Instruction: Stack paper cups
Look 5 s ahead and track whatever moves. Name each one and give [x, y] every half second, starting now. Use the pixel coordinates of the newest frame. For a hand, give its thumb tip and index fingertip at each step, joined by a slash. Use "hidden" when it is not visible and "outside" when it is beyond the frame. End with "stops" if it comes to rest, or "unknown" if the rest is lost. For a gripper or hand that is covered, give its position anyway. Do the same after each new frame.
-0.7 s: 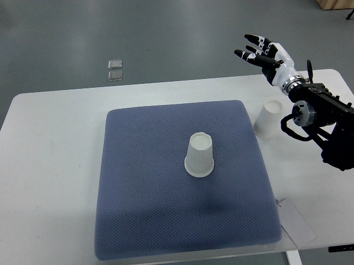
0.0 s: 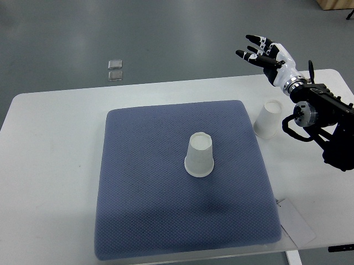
white and black robot hand: [236, 52]/[246, 36] [237, 51]/[247, 35] [238, 50]/[248, 34] [255, 48]/[263, 30] [272, 61]/[274, 37] [277, 97]/[268, 75] [276, 112]/[265, 92] [280, 115]/[268, 95] [279, 117]/[267, 97] [277, 119]/[264, 101] [273, 122]/[261, 103]

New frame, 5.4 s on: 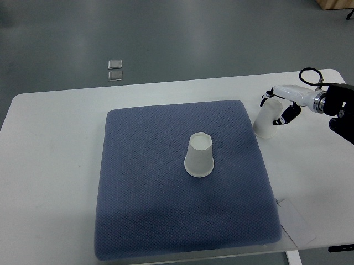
white paper cup: [268, 119] [262, 103] [226, 62] [190, 82] [193, 96] [195, 111] [198, 124] [201, 129] [201, 132] [200, 140] [200, 152]
white and black robot hand: [273, 123]/[261, 105] [266, 105]/[256, 88] [234, 64]/[216, 44] [202, 82]/[176, 63] [204, 97]/[179, 80] [205, 111]/[182, 96] [208, 124]/[184, 111] [210, 130]/[187, 117] [212, 133]/[188, 120] [214, 131]/[188, 118] [215, 107]/[191, 87]

